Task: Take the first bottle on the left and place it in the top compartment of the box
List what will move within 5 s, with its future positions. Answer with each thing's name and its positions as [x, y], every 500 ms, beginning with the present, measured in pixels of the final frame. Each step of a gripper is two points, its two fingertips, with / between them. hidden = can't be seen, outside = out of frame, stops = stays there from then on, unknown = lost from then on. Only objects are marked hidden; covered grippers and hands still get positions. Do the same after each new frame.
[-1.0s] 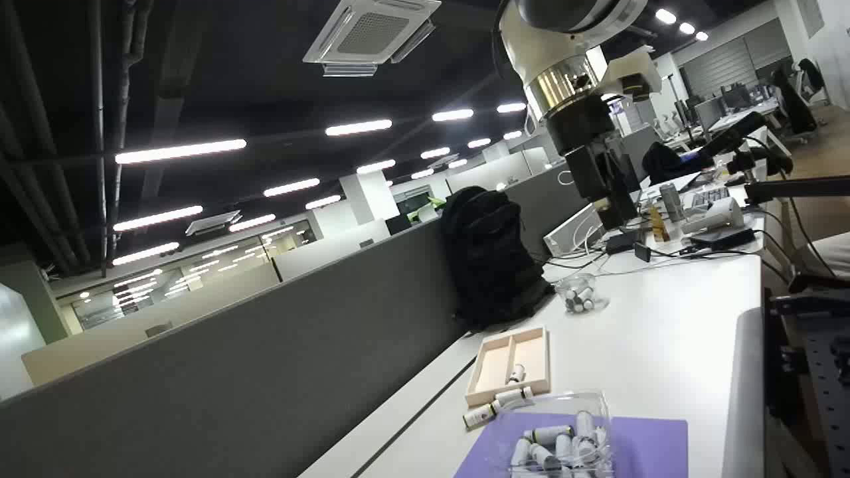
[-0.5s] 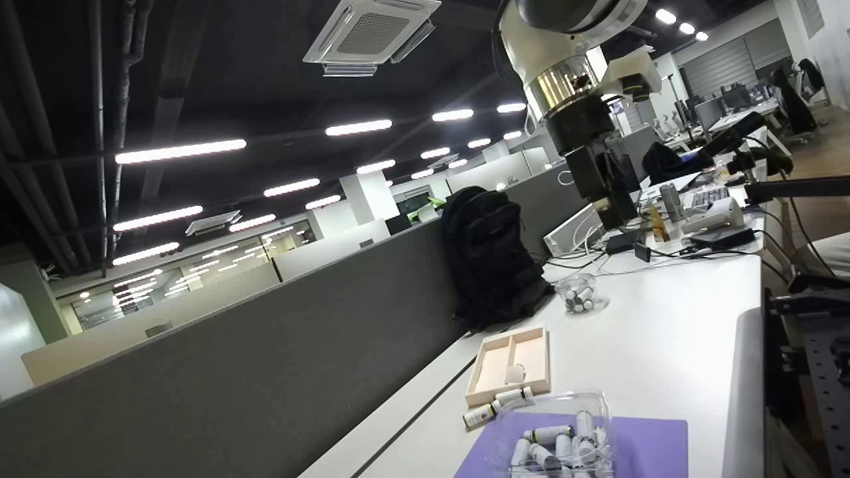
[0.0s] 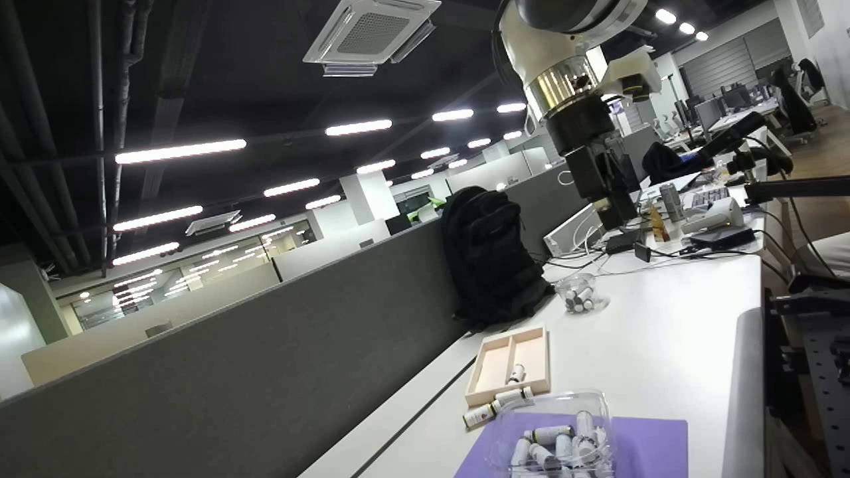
gripper: [626, 218]/[614, 227] [588, 231]/[571, 244] [545, 265]/[534, 282] [507, 292]/[502, 311] [478, 298]/[475, 319] [450, 341]/[448, 363] [461, 368]/[461, 387] [468, 387]/[470, 405] [471, 391]/[477, 411] [469, 398]/[478, 419] [471, 412]/[477, 427]

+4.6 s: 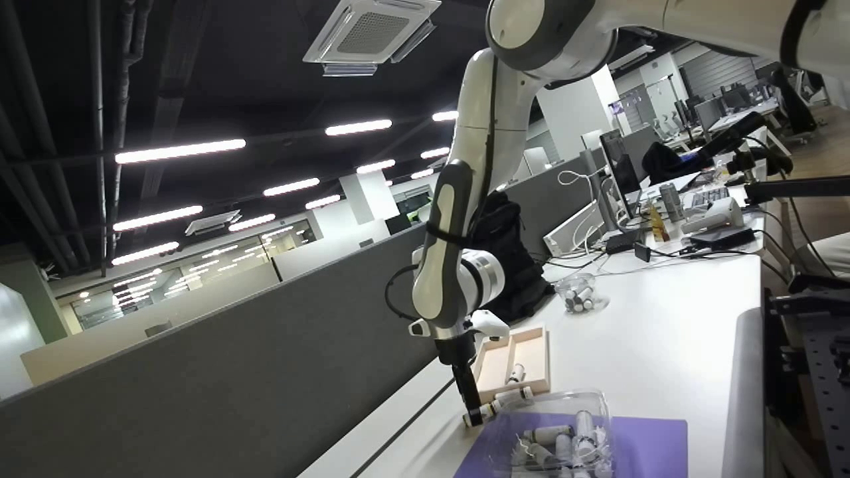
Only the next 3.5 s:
small white bottle: [479, 414] [477, 409] [475, 397] [477, 354] [494, 348] [492, 358] [490, 369] [489, 374]
gripper: [468, 400]/[478, 421] [471, 414]/[477, 426] [464, 403]/[466, 409] [466, 352]/[467, 357] [486, 351]/[487, 356] [491, 369]/[493, 375] [469, 355]/[471, 370] [453, 333]/[453, 351]

